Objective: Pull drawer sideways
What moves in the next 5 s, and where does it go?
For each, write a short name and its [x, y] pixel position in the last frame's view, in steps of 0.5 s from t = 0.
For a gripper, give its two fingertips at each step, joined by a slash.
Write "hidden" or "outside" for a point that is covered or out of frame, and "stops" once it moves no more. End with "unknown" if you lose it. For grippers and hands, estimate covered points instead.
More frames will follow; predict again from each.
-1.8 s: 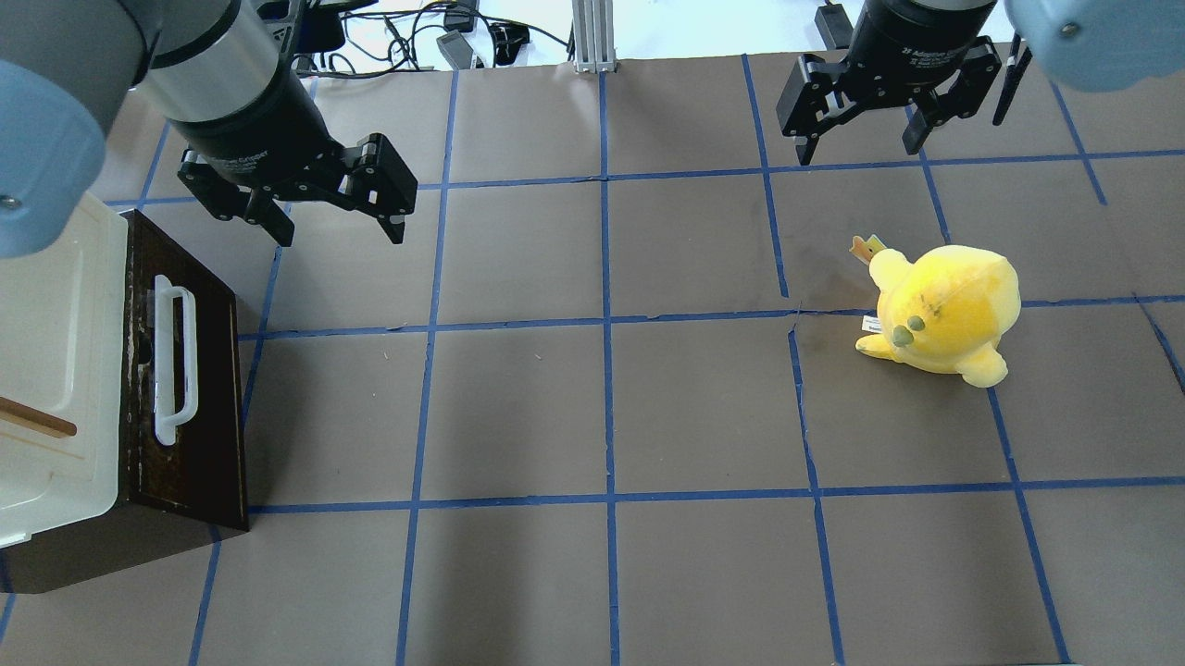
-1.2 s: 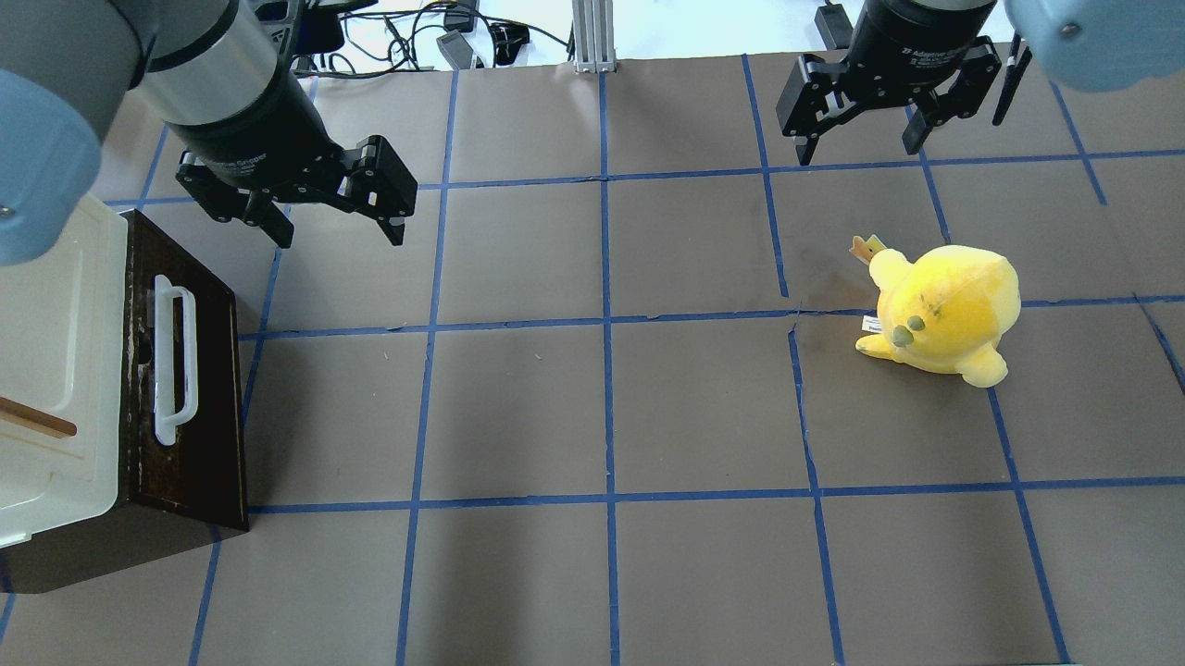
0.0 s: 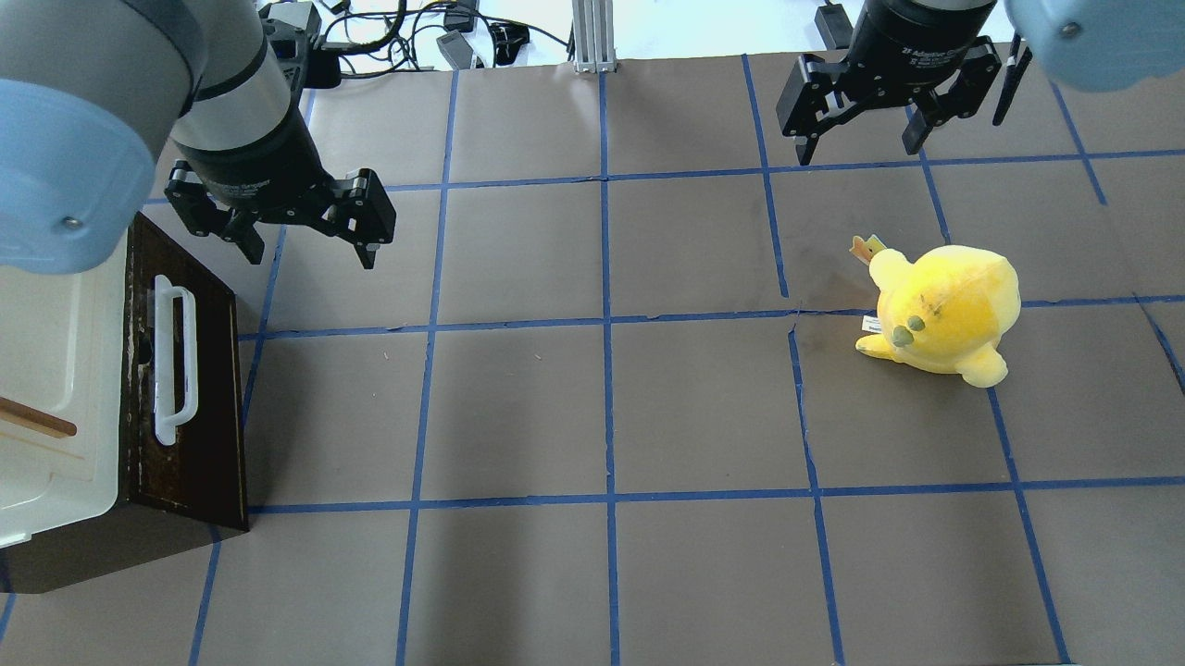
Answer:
robot's left gripper: [267, 254]/[370, 256] [221, 288]/[320, 299] [190, 313]/[280, 332] [196, 315]/[274, 342] [199, 317]/[264, 353] [193, 310]/[248, 350] [189, 300]/[241, 341] [172, 297]/[223, 340] [160, 301]/[210, 347] [162, 316]/[203, 349] [159, 321]/[209, 350]

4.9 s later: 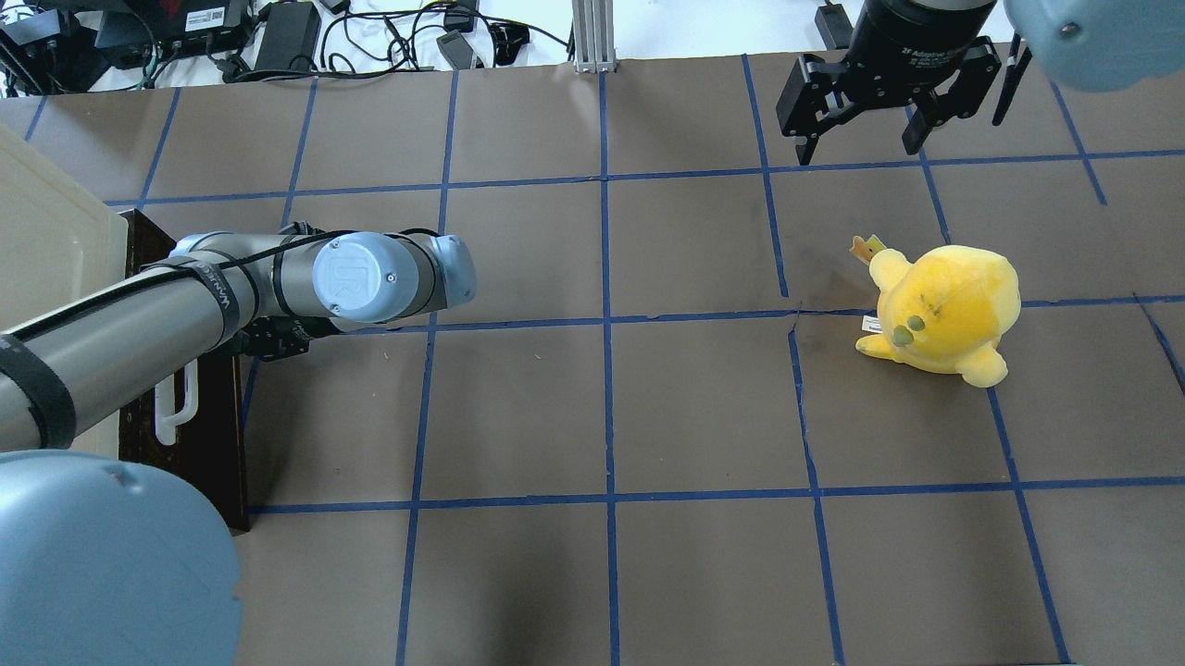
robot's left gripper: [159, 321]/[209, 350] [161, 323]/[206, 349] [172, 343]/[191, 353] [176, 347]/[188, 354] [174, 345]/[186, 352] [176, 344]/[188, 351] [179, 344]/[191, 351] [185, 343]/[197, 349] [195, 341]/[206, 348] stops

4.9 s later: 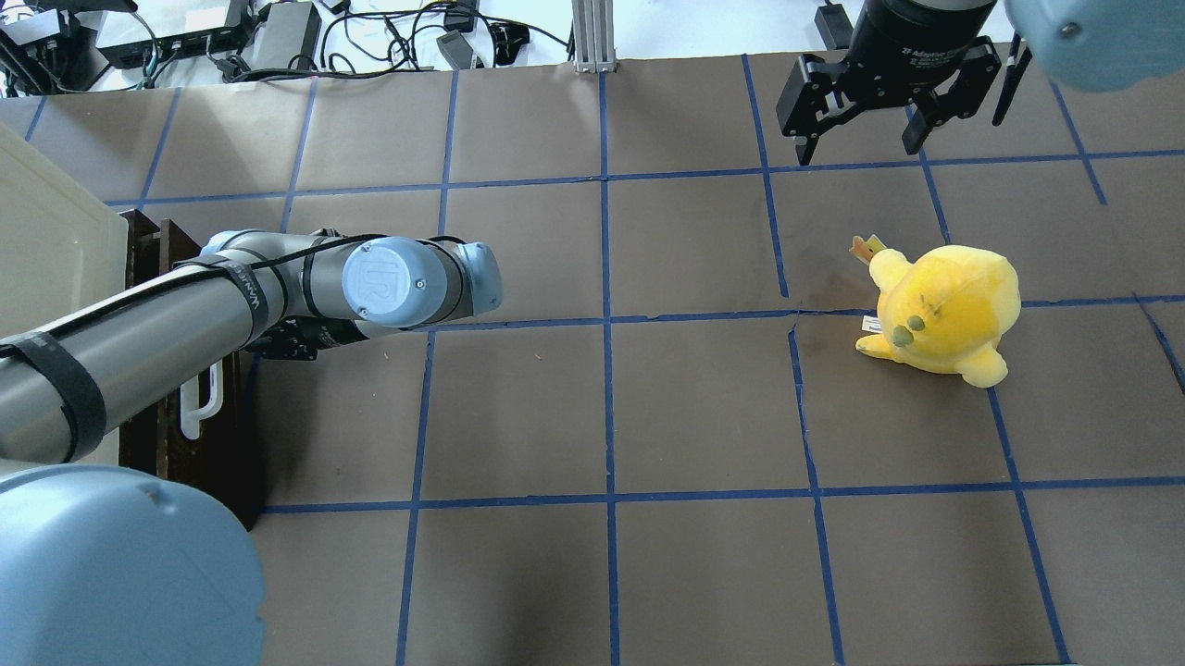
robot's left gripper: [199, 339]/[210, 346] [206, 340]/[217, 346] [216, 340]/[227, 347] [217, 339]/[228, 346] [217, 339]/[228, 346] [221, 337]/[232, 344] [227, 335]/[238, 342] [234, 330]/[245, 337] [240, 330]/[251, 337] stops

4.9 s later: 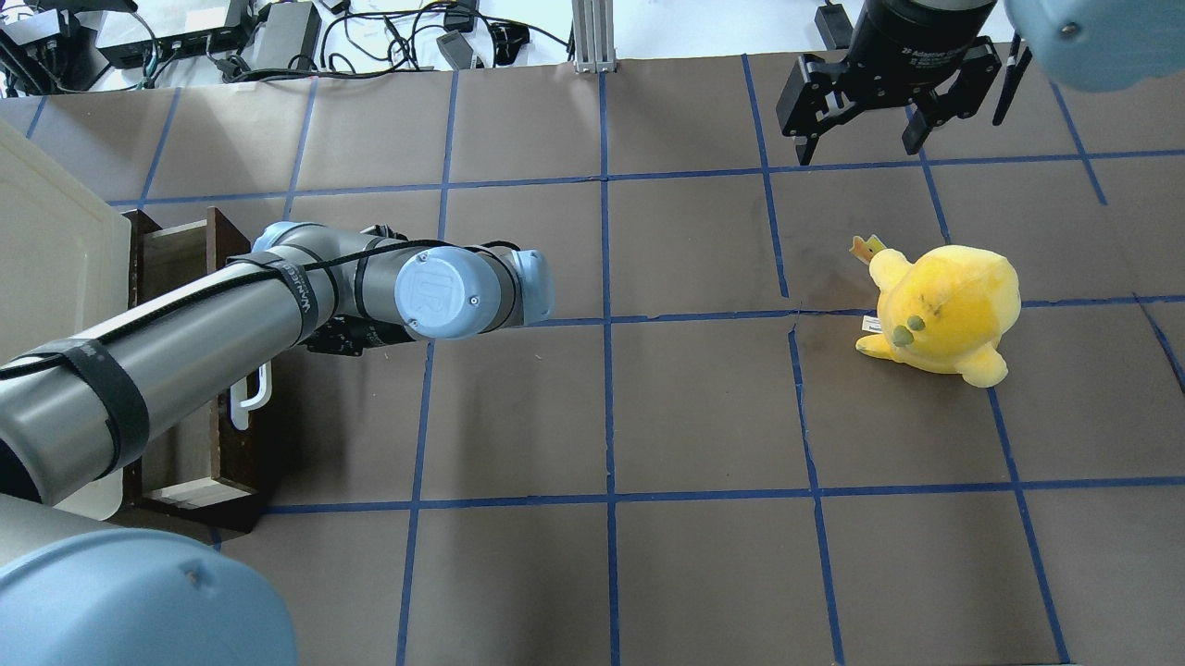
robot's left gripper: [249, 329]/[260, 336] [251, 328]/[262, 335] [257, 327]/[267, 334] [266, 324]/[276, 331] [264, 320]/[280, 331] [253, 310]/[304, 343] [270, 297]/[352, 329] [326, 285]/[426, 292] [288, 249]/[389, 249] [283, 229]/[378, 221] [281, 226]/[376, 218]

